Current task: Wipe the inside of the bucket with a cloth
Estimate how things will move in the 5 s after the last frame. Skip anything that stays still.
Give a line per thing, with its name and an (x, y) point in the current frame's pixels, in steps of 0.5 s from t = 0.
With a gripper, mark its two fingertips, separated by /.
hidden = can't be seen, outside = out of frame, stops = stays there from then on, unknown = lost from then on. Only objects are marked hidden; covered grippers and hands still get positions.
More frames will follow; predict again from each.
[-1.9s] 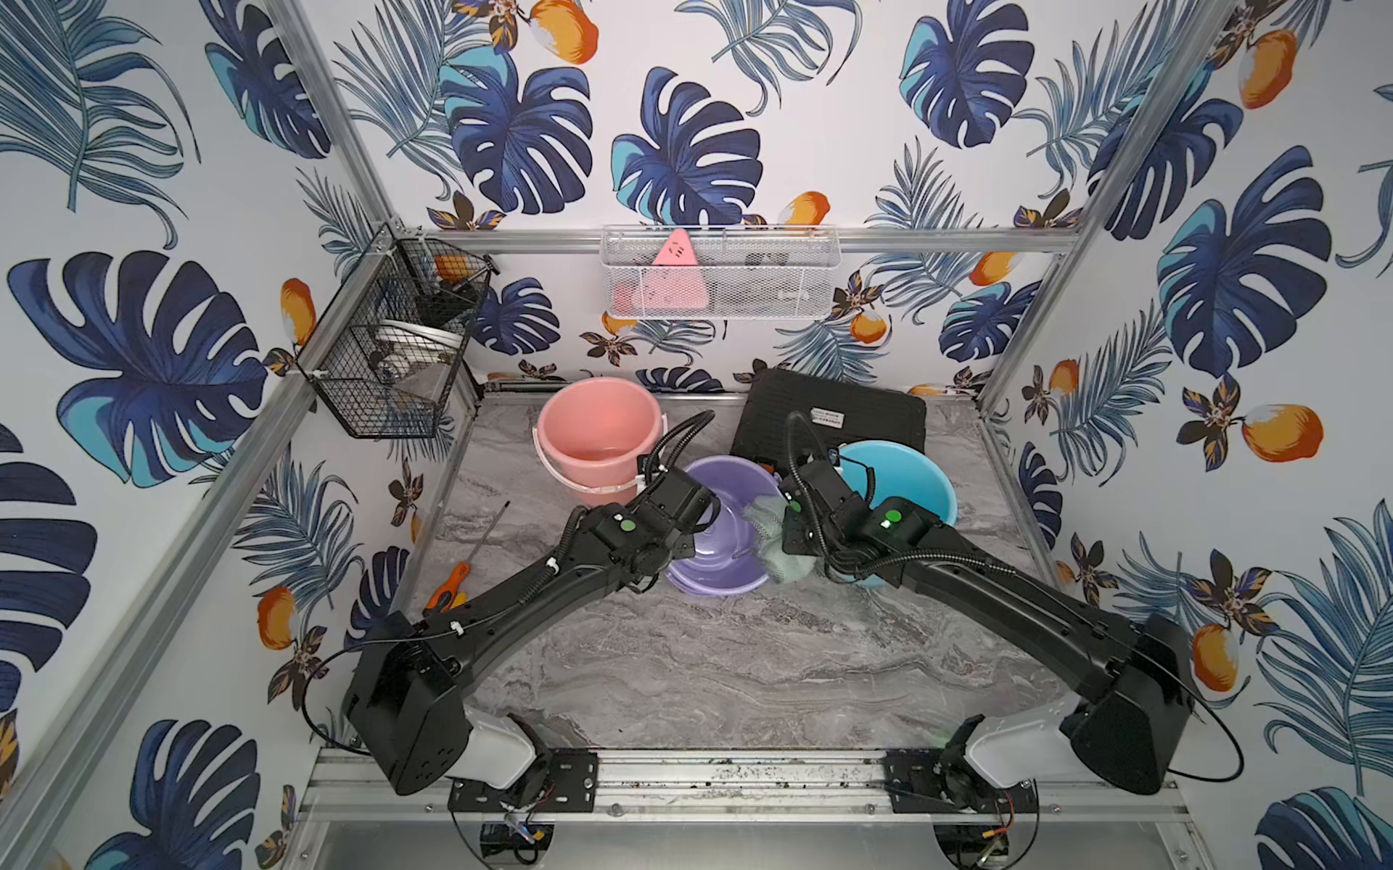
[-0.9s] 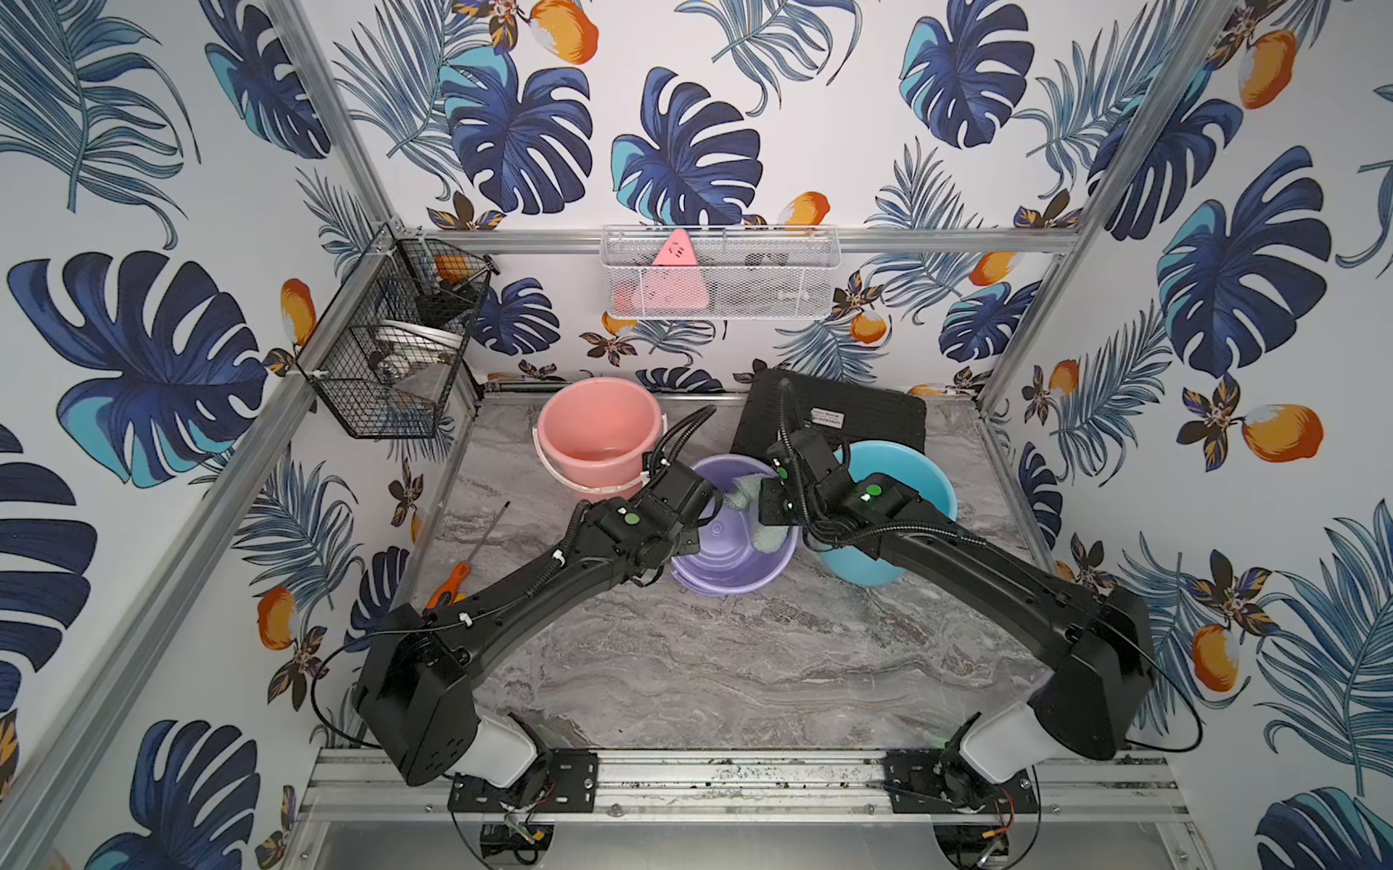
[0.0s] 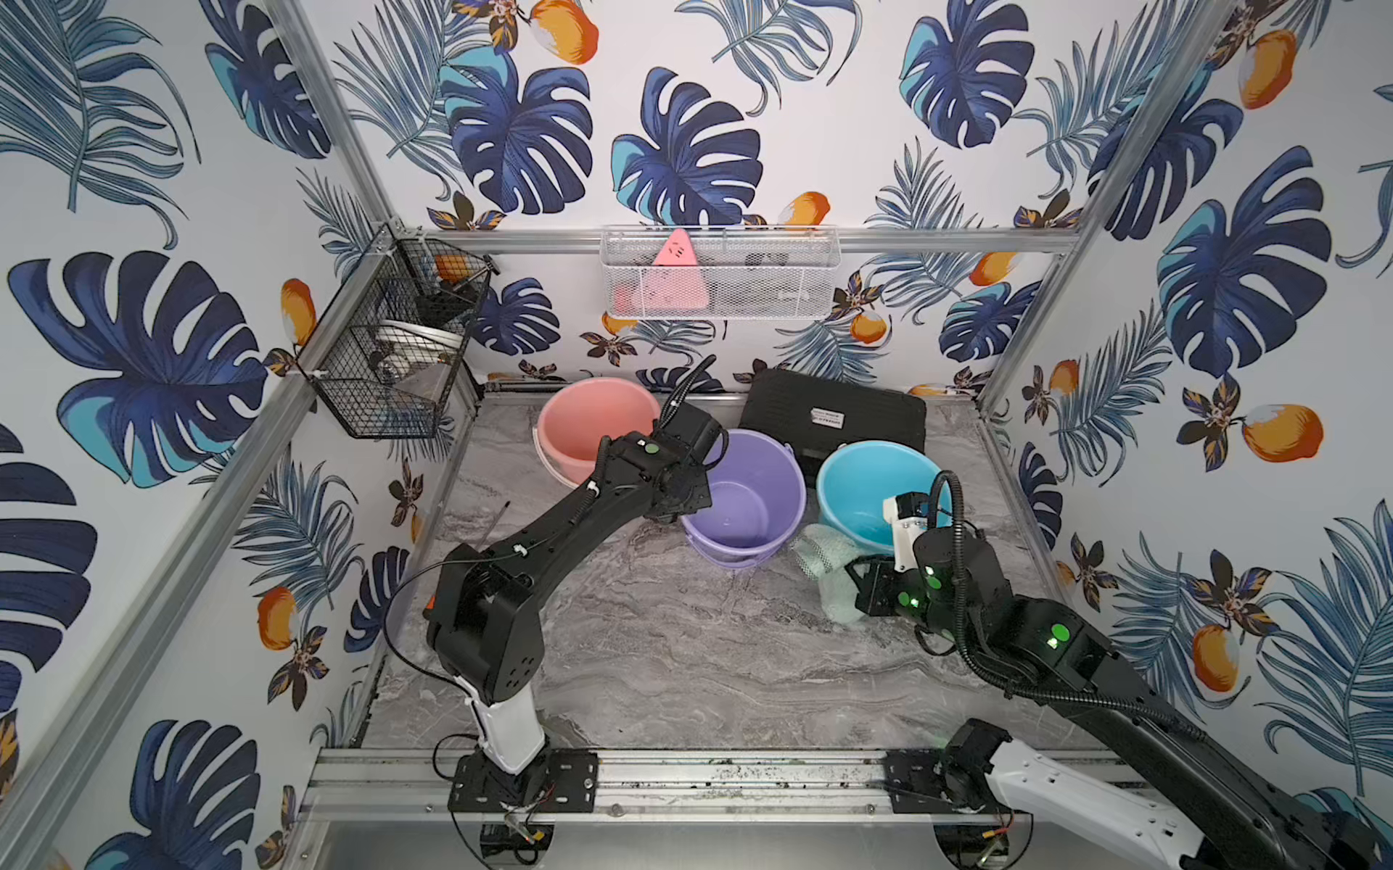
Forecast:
pink bucket: (599, 439) (599, 439) (599, 439) (603, 441) (605, 443) (605, 444) (614, 439) (628, 442) (627, 462) (618, 489) (608, 516)
pale green cloth: (829, 570) (818, 579) (818, 575) (798, 554) (776, 550) (764, 555) (767, 563) (768, 566) (734, 555) (682, 538) (630, 522)
robot's left gripper: (679, 500)/(685, 499) (683, 501)/(700, 497) (679, 506)/(714, 498) (649, 476)/(706, 459) (556, 489)/(606, 457) (561, 484)/(602, 449) (575, 482)/(601, 458) (587, 472)/(591, 468) (571, 480)/(576, 475) (553, 532)/(559, 527) (561, 557)/(566, 552)
robot's right gripper: (846, 563)/(848, 563) (834, 567)/(836, 567) (835, 565)/(838, 565) (819, 550)/(821, 550) (782, 531)/(784, 531) (777, 549)/(780, 549) (781, 557)/(783, 557) (779, 558)/(781, 558) (775, 541)/(777, 541) (691, 501)/(694, 500) (630, 510)/(632, 509)

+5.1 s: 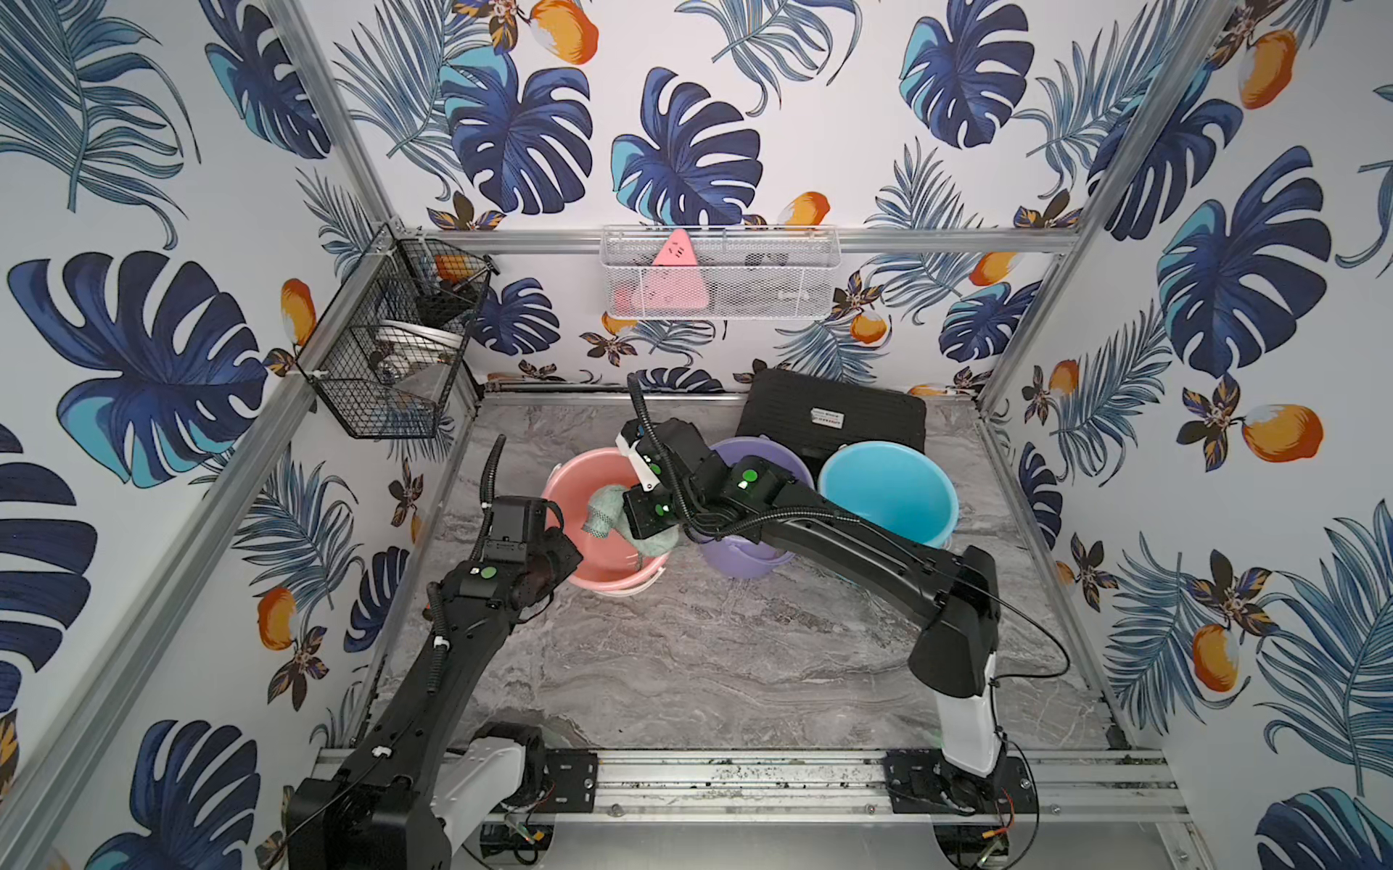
pink bucket: (607, 520) (609, 520) (607, 513) (612, 520) (616, 526) (619, 529) (622, 530) (627, 531) stops
pale green cloth: (623, 520) (609, 555) (599, 557) (605, 560) (611, 562) (613, 566) (609, 564) (616, 563) (620, 565) (603, 563) (623, 565)
robot's left gripper: (562, 559)/(568, 553) (564, 555)/(570, 550) (564, 553)/(570, 549) (574, 565)/(580, 561) (576, 572)/(583, 568) stops
robot's right gripper: (625, 508)/(627, 507) (626, 544)/(628, 543) (621, 541)/(623, 540) (607, 544)/(609, 542) (629, 537)/(631, 536) (634, 539)/(636, 537) (603, 579)/(605, 578) (642, 548)/(644, 546) (646, 553)/(648, 551) (609, 581)/(611, 580) (649, 541)/(651, 540)

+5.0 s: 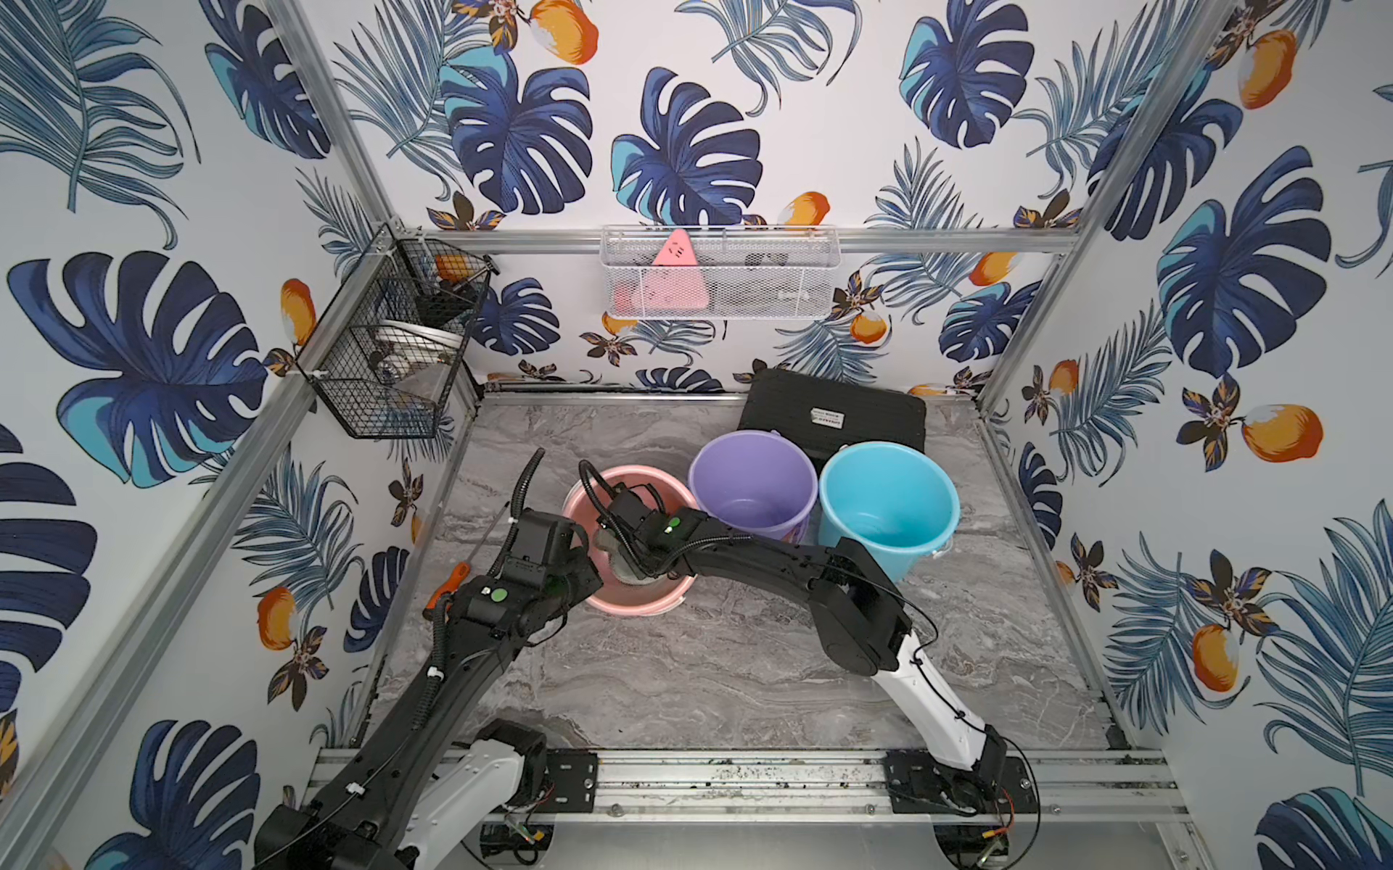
pale green cloth: (623, 565) (615, 559) (607, 552) (610, 557) (632, 566) hidden (615, 585) (641, 583) (685, 597) (681, 604) (643, 564)
robot's right gripper: (649, 541)/(651, 540) (645, 545)/(647, 544) (600, 579)/(602, 578) (599, 581)/(601, 580) (660, 559)/(662, 558) (667, 544)/(669, 543) (620, 597)/(622, 596) (630, 599)/(633, 599) (711, 601)/(714, 600) (684, 589)/(687, 588) (633, 522)/(635, 521)

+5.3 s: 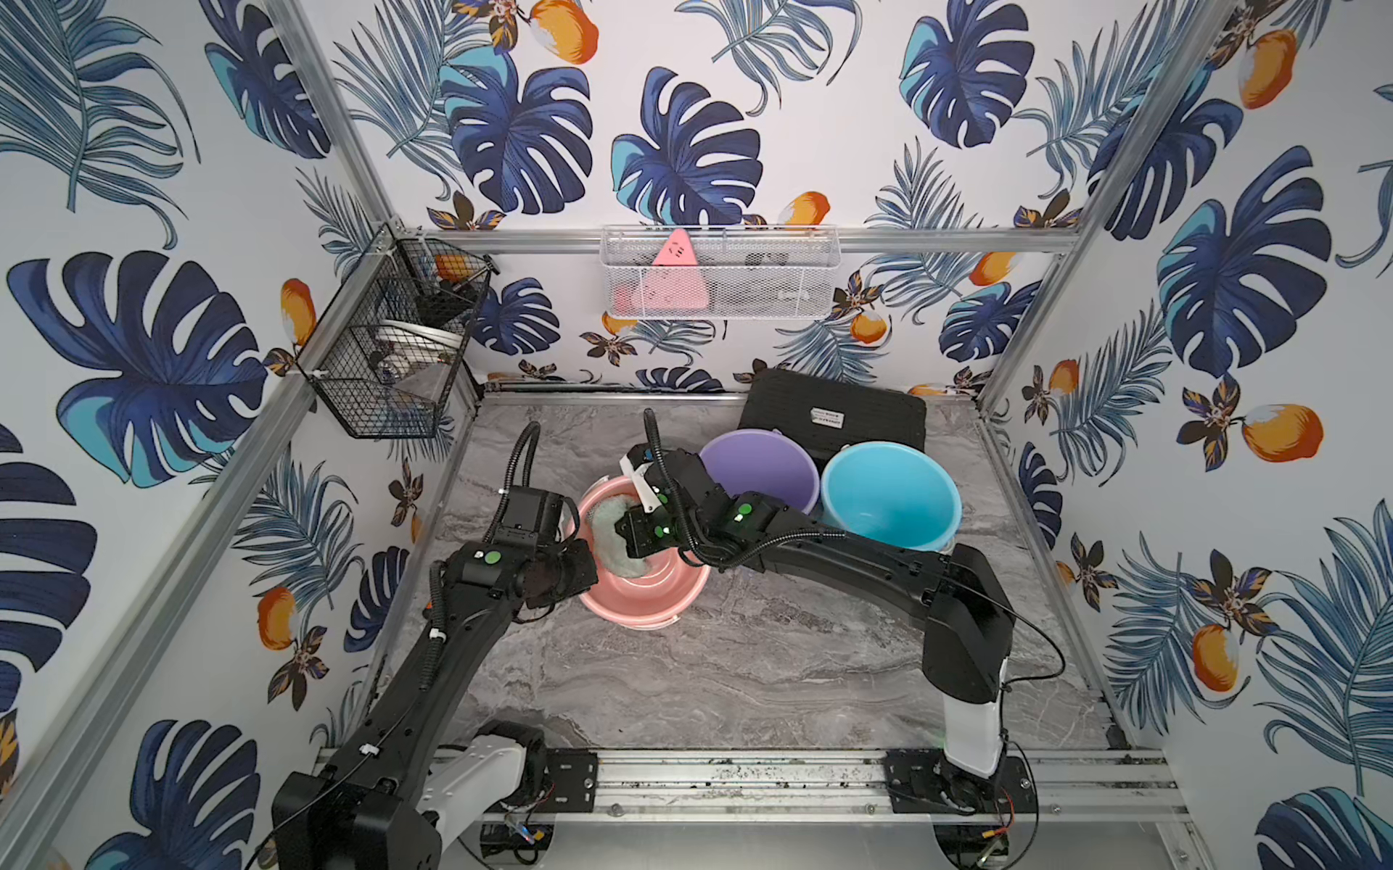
robot's right gripper: (615, 529)/(617, 528) (602, 529)/(604, 528) (586, 560)/(588, 559) (608, 592)/(610, 590) (587, 531)/(589, 530) (628, 499)/(631, 498) (576, 512)/(578, 511) (637, 488)/(640, 488) (614, 491)/(616, 490) (617, 504)/(619, 503) (609, 522)/(612, 521)

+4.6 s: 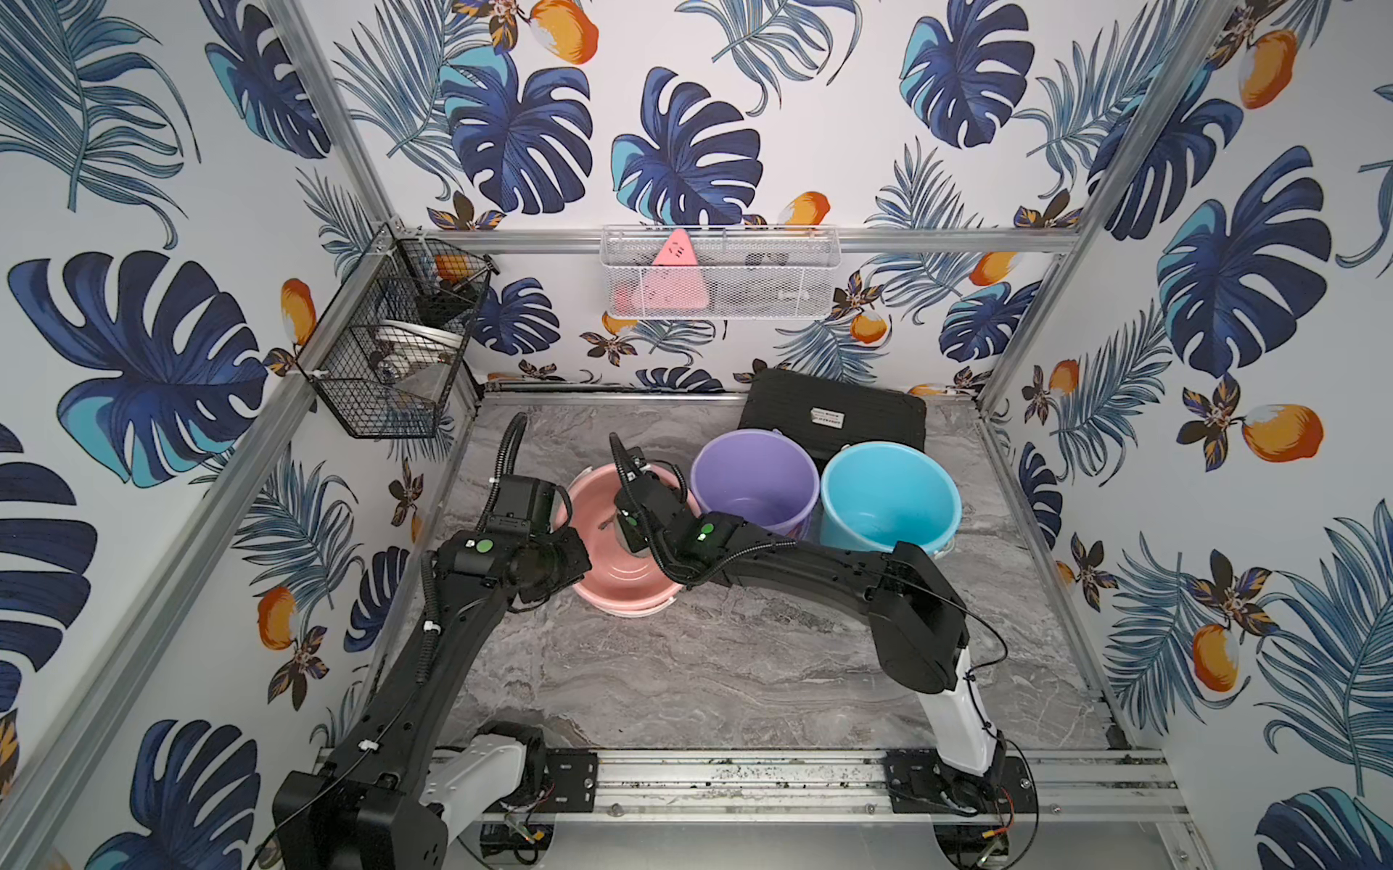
robot's right gripper: (635, 502)/(638, 500) (608, 527)/(610, 526) (628, 531)/(630, 530) (629, 516)/(631, 515) (594, 547)/(596, 546) (634, 505)/(637, 504) (623, 510)/(626, 509) (591, 550)/(593, 549) (606, 513)/(609, 512) (623, 469)/(626, 469) (632, 460)/(635, 459)

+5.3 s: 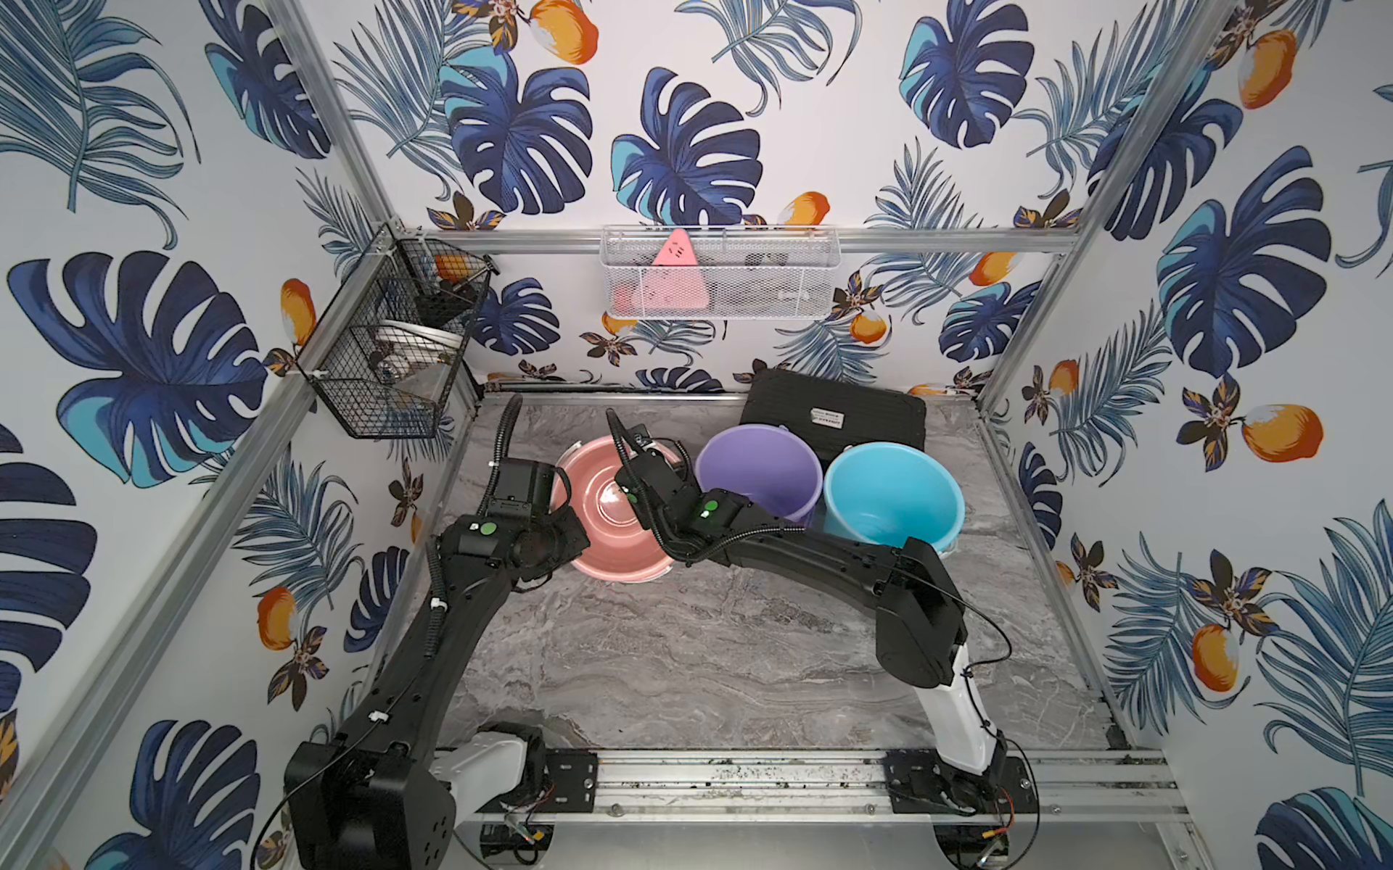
pale green cloth: hidden hidden hidden (668, 626) (677, 646) (662, 500) hidden (638, 557) hidden hidden (638, 559)
robot's left gripper: (567, 544)/(574, 540) (557, 556)/(564, 552) (559, 562)/(566, 558) (560, 559)/(567, 555) (565, 553)/(572, 549) (581, 569)/(588, 565) (592, 561)/(598, 557) (585, 561)/(591, 557) (586, 552)/(593, 548) (591, 539)/(598, 535) (595, 556)/(602, 552)
robot's right gripper: (658, 474)/(660, 473) (643, 544)/(645, 543) (600, 579)/(602, 578) (685, 609)/(688, 608) (671, 575)/(674, 574) (632, 514)/(634, 513) (659, 506)/(661, 504) (645, 523)/(647, 522) (652, 528)/(654, 526) (654, 518)/(656, 517) (615, 552)/(617, 551)

